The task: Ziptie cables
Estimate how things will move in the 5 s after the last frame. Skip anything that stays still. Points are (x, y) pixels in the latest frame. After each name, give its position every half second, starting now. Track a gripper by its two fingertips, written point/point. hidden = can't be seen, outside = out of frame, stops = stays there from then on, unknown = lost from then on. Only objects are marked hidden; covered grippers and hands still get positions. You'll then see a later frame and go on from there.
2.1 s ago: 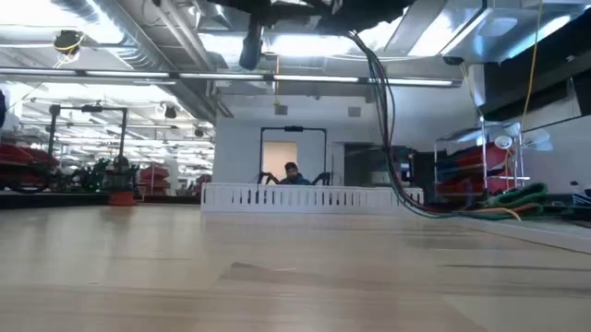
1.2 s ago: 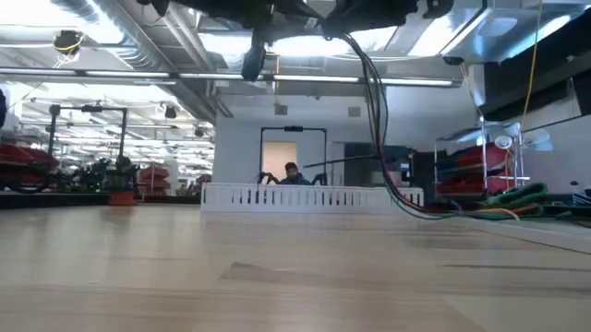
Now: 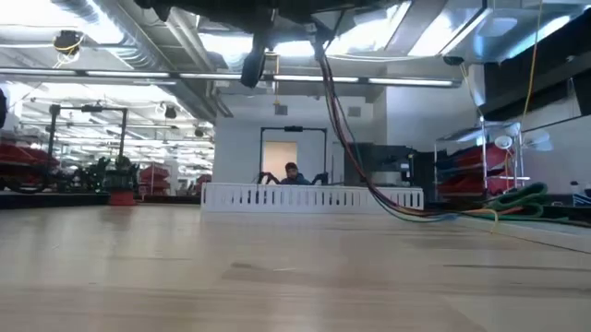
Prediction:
multicolored cable bundle: (344, 125) (349, 120) (354, 116) (356, 115) (356, 115) (353, 115) (350, 115) (358, 108) (367, 101) (347, 122) (304, 155)
black zip tie: (336, 25) (337, 23) (337, 21) (336, 20) (335, 20) (335, 18) (335, 15) (336, 17) (342, 11) (329, 22) (285, 41)
black zip tie: (334, 97) (344, 82) (354, 67) (362, 48) (370, 28) (363, 31) (356, 34) (372, 39) (397, 29) (349, 70) (298, 109)
left gripper: (331, 32)/(325, 36) (331, 31)/(325, 36) (331, 31)/(325, 35) (333, 26)/(328, 31) (336, 19)/(331, 27) (334, 24)/(328, 31) (331, 29)/(326, 35) (313, 45)/(307, 49) (308, 67)/(303, 74) outside outside
right gripper: (342, 5)/(347, 7) (343, 3)/(348, 6) (343, 1)/(349, 4) outside outside outside outside outside outside outside (280, 9)/(284, 16)

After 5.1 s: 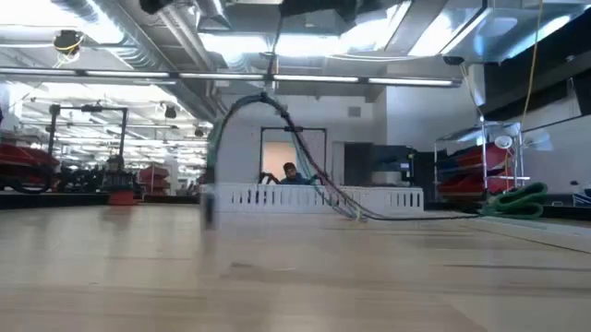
multicolored cable bundle: (295, 161) (262, 201) (259, 211) (259, 211) (259, 211) (259, 211) (239, 213) (212, 217) (203, 218) stops
black zip tie: (276, 44) (217, 106) (167, 116) (164, 111) (164, 111) (164, 111) (132, 107) (94, 106) (82, 107) (82, 107) (82, 119)
black zip tie: (288, 116) (270, 184) (225, 183) (224, 183) (221, 179) (220, 177) (205, 167) (182, 164) (174, 165) stops
white slotted cable duct: (312, 199) (312, 199) (312, 199) (312, 199) (312, 199) (310, 199) (297, 199) (279, 198) (270, 199) stops
left gripper: outside outside (234, 67)/(177, 72) (244, 73)/(215, 86) (245, 89)/(240, 103) (244, 97)/(241, 106) (231, 100)/(229, 108) (212, 99)/(209, 107) (196, 77)/(184, 80) (141, 48)/(124, 47) outside
right gripper: (280, 9)/(284, 16) (270, 23)/(284, 31) (308, 42)/(316, 56) (323, 94)/(327, 104) (346, 153)/(352, 155) (370, 194)/(375, 195) (376, 208)/(382, 209) (367, 206)/(374, 207) (344, 151)/(351, 152) (319, 90)/(324, 93) (310, 80)/(315, 84)

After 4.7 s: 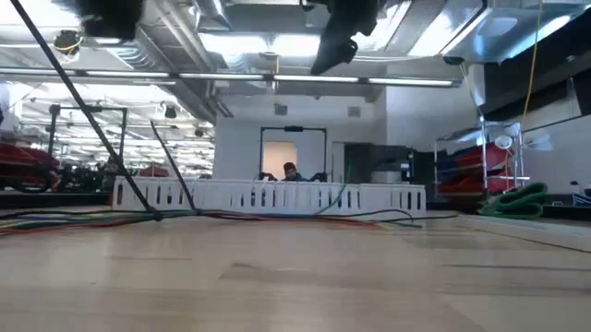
multicolored cable bundle: (203, 218) (203, 218) (203, 218) (203, 217) (205, 209) (247, 149) (272, 122) (275, 120) (279, 118) stops
black zip tie: (82, 107) (81, 126) (74, 160) (74, 160) (78, 152) (173, 67) (236, 39) (264, 20) (269, 17) stops
black zip tie: (175, 165) (175, 165) (175, 166) (175, 166) (174, 164) (198, 133) (227, 110) (267, 89) (263, 93) (267, 93) (269, 94)
right gripper: (310, 72)/(315, 76) (310, 85)/(315, 89) (310, 94)/(316, 99) (300, 86)/(305, 90) (299, 86)/(304, 90) (287, 50)/(292, 55) (280, 27)/(286, 41) (276, 16)/(282, 33) stops

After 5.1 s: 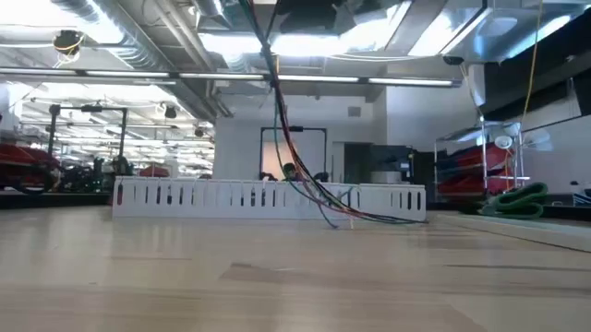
multicolored cable bundle: (282, 118) (282, 118) (283, 118) (283, 118) (286, 118) (285, 116) (302, 106) (332, 74) (310, 96) (276, 148) (270, 172)
black zip tie: (273, 18) (273, 18) (275, 18) (276, 17) (281, 17) (282, 20) (291, 5) (309, 58) (311, 163) (165, 193) (152, 210)
black zip tie: (269, 94) (269, 94) (269, 94) (270, 94) (274, 92) (280, 90) (297, 60) (309, 46) (306, 91) (292, 146) (284, 171)
left gripper: outside outside outside outside outside outside outside outside (173, 50)/(166, 54) (140, 123)/(132, 126) (123, 169)/(116, 172)
right gripper: (275, 13)/(281, 32) (275, 13)/(281, 32) (279, 14)/(284, 34) (283, 15)/(287, 36) (296, 53)/(293, 75) (271, 104)/(280, 120) (286, 82)/(292, 88) (323, 69)/(329, 73) (319, 106)/(325, 110) (297, 160)/(302, 164) (289, 183)/(295, 186)

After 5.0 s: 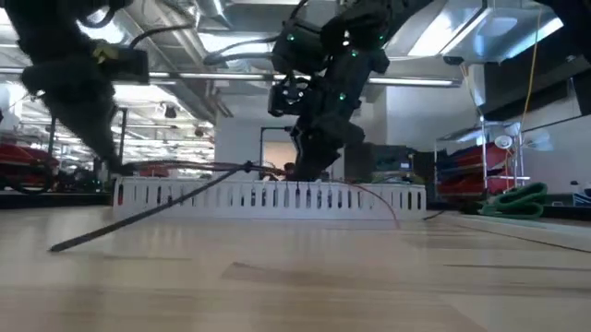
multicolored cable bundle: (270, 172) (263, 172) (263, 184) (263, 184) (263, 184) (263, 184) (263, 184) (263, 184) (264, 184) (270, 178) (275, 176)
black zip tie: (152, 210) (173, 213) (175, 219) (175, 219) (175, 219) (175, 219) (175, 219) (175, 219) (175, 219) (183, 215) (191, 213)
black zip tie: (284, 171) (275, 163) (272, 168) (272, 174) (272, 174) (272, 174) (272, 175) (272, 175) (272, 175) (276, 174) (280, 169)
white slotted cable duct: (270, 199) (279, 186) (283, 200) stops
left gripper: (123, 169)/(116, 172) (123, 131)/(118, 138) (155, 98)/(109, 88) (144, 75)/(129, 97) (148, 76)/(121, 83) (146, 85)/(126, 84) (116, 99)/(109, 107) (81, 146)/(76, 155) (98, 188)/(92, 196) (116, 172)/(109, 178) (128, 155)/(121, 160)
right gripper: (289, 183)/(295, 186) (291, 160)/(303, 162) (239, 76)/(248, 77) (268, 65)/(267, 85) (250, 58)/(251, 75) (289, 96)/(299, 99) (323, 119)/(331, 121) stops

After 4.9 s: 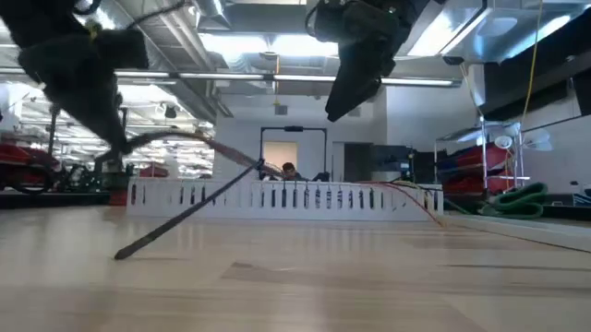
multicolored cable bundle: (275, 172) (272, 192) (271, 195) (270, 198) stops
black zip tie: (190, 211) (195, 219) (194, 163) (192, 108) (165, 121) (150, 127) (139, 113) (134, 104) (133, 103) (133, 103) (142, 110)
black zip tie: (281, 173) (278, 152) (273, 153) (269, 155) (267, 152) stops
left gripper: (128, 148)/(122, 154) (125, 180)/(119, 185) (182, 145)/(177, 154) (240, 110)/(236, 122) (224, 153)/(219, 160) (187, 184)/(177, 187) (182, 166)/(175, 171) (198, 137)/(193, 144) (221, 117)/(217, 125) (230, 133)/(226, 141) (212, 168)/(209, 177)
right gripper: (327, 118)/(332, 122) (328, 119)/(333, 123) (331, 129)/(337, 134) (335, 140)/(340, 144) (327, 158)/(333, 164) (322, 163)/(327, 169) (321, 163)/(326, 169) (323, 154)/(327, 158) (350, 130)/(356, 135) (388, 151)/(397, 157) (397, 195)/(406, 200)

